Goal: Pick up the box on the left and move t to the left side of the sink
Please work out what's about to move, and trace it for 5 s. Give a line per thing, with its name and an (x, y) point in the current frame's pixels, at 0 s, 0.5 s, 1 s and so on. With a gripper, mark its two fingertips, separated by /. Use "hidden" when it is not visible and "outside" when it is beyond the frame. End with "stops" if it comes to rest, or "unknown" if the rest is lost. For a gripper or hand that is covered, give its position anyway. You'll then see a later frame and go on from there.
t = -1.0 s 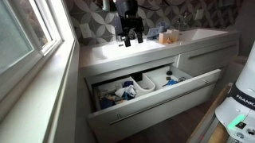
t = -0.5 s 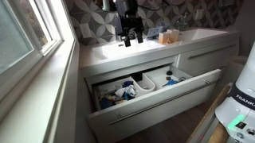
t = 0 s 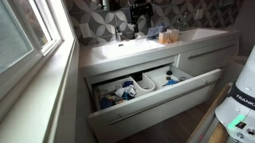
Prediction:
gripper: (149, 27)/(138, 33) (166, 11)/(152, 15) (164, 12)/(150, 15) (158, 14)/(145, 14) (166, 12)/(154, 12) (167, 14)/(155, 15) (171, 26)/(160, 28) (169, 31)/(159, 33) (166, 31)/(157, 34) (163, 35)/(157, 37) (160, 36)/(159, 36)

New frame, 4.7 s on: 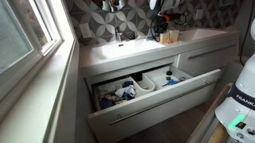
small orange and white box: (165, 38) (155, 37) (145, 38) (134, 41) (128, 43) (110, 45) (102, 44) (97, 45) (92, 49) (88, 52) (88, 53)
gripper: (161, 36)/(158, 37) (159, 35)/(158, 36) (141, 35)/(140, 35) (132, 40)/(131, 40) (127, 41)/(127, 41) (106, 45)/(106, 45) (102, 41)/(102, 41) (93, 45)/(93, 45) (90, 51)/(90, 51) (87, 50)/(87, 50) (87, 50)/(87, 51)

